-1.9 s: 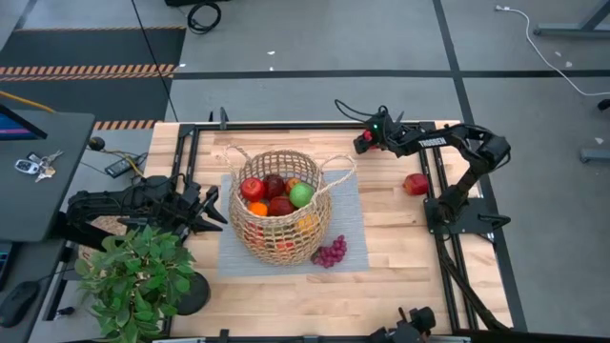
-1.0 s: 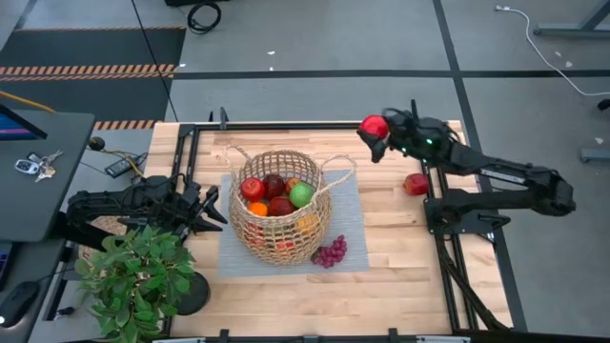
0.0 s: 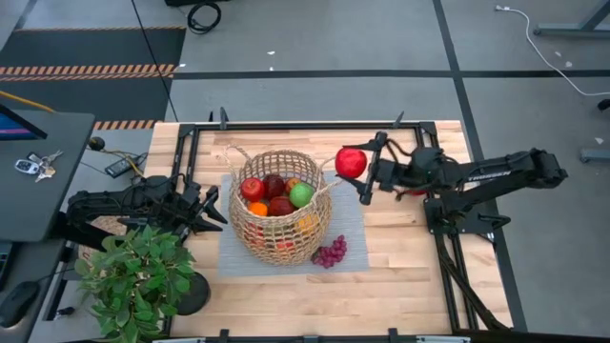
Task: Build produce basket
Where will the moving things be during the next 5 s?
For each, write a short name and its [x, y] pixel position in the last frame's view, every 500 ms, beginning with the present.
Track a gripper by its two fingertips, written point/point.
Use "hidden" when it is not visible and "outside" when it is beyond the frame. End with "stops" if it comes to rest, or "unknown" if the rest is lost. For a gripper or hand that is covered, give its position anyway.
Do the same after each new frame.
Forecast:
red apple: [351, 162] [345, 170] [342, 173] [342, 173] [342, 174] [347, 165] [354, 146] [350, 153] [350, 177] [350, 172] [344, 168]
robot's right gripper: [336, 174]/[342, 147] [327, 182]/[330, 166] [328, 184]/[332, 167] [328, 184]/[332, 158] [332, 173]/[329, 167] [343, 153]/[332, 160] [351, 128]/[337, 145] [351, 129]/[338, 143] [346, 182]/[332, 170] [343, 182]/[334, 160] [335, 176]/[332, 151]

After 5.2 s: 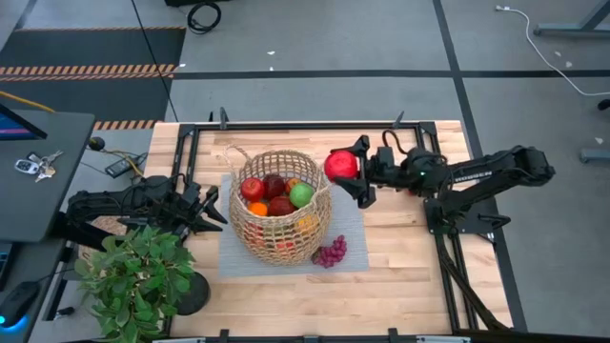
red apple: [341, 167] [304, 168] [276, 166] [269, 170] [270, 187] [272, 187] [283, 189] stops
robot's right gripper: [331, 176]/[330, 151] [287, 182]/[291, 157] [262, 181]/[263, 155] [259, 181]/[257, 157] [263, 201]/[257, 178] [263, 201]/[257, 175] [264, 183]/[263, 155] [301, 185]/[302, 153] [350, 187]/[358, 159] [379, 197]/[389, 174] [397, 186]/[414, 168]

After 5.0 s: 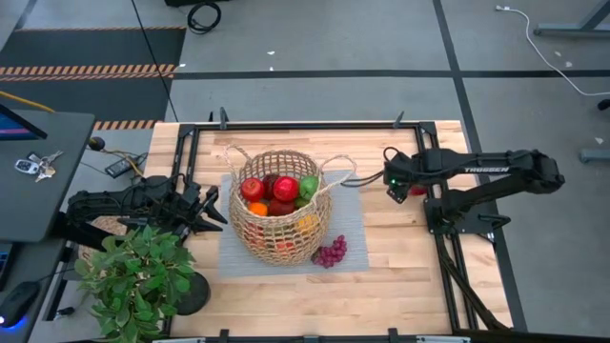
red pomegranate: [416, 184] [416, 184] [408, 217] [399, 253] [389, 261] [386, 260] [389, 261] [386, 260] [390, 260] [391, 259] [384, 260]
robot's right gripper: [397, 186]/[414, 168] [403, 191]/[420, 175] [388, 199]/[404, 184] [374, 228]/[382, 205] [377, 263]/[377, 237] [379, 274]/[378, 249] [393, 265]/[398, 241] [379, 271]/[385, 247] [375, 264]/[383, 243] [376, 266]/[384, 245] [370, 266]/[377, 244]

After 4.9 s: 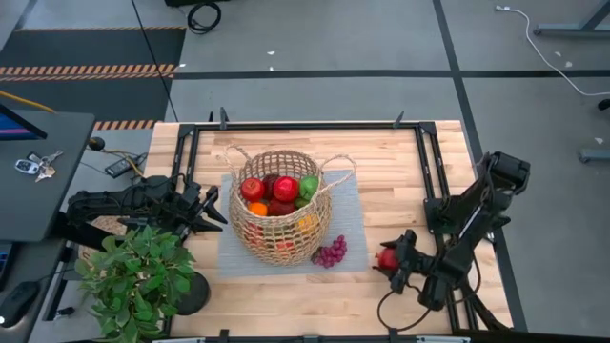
red pomegranate: [390, 260] [362, 257] [339, 244] [343, 244] [369, 265] [389, 284] [393, 291] [374, 268] [348, 235] [331, 208] [328, 202]
robot's right gripper: [374, 266]/[381, 244] [347, 267]/[349, 242] [328, 259]/[322, 231] [324, 259]/[314, 230] [360, 284]/[340, 259] [392, 309]/[368, 287] [402, 322]/[371, 296] [367, 292]/[352, 258] [328, 253]/[327, 218] [314, 222]/[313, 200] [309, 214]/[313, 184]

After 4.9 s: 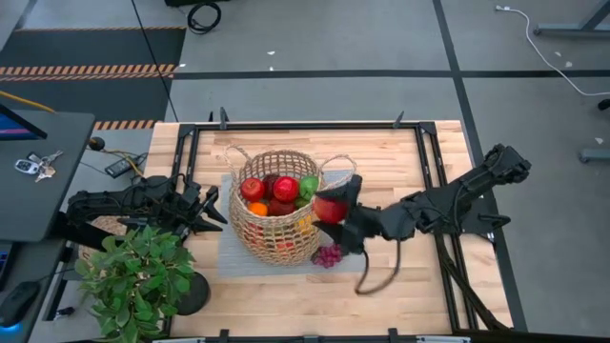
red pomegranate: [331, 207] [317, 183] [310, 173] [310, 174] [312, 168] [311, 163] [307, 163] [293, 158] [271, 174] [269, 192] [266, 204]
robot's right gripper: [311, 221]/[314, 192] [296, 184]/[307, 158] [290, 169]/[299, 153] [293, 191]/[296, 160] [297, 182]/[294, 161] [297, 179]/[292, 164] [292, 177]/[293, 148] [274, 163]/[283, 142] [252, 182]/[260, 161] [257, 188]/[264, 167] [255, 186]/[260, 161]

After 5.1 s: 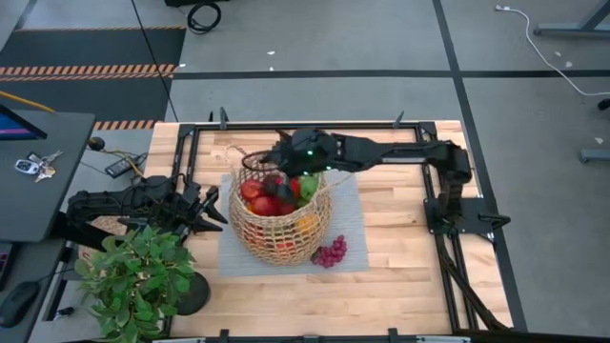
robot's right gripper: [256, 189]/[259, 163] [298, 259]/[292, 227] [328, 270]/[326, 242] [331, 263]/[329, 238] [327, 264]/[327, 242] [326, 262]/[326, 241] [326, 262]/[326, 240] [326, 261]/[326, 241] [328, 254]/[328, 243] [329, 247]/[329, 236] [333, 249]/[332, 237]

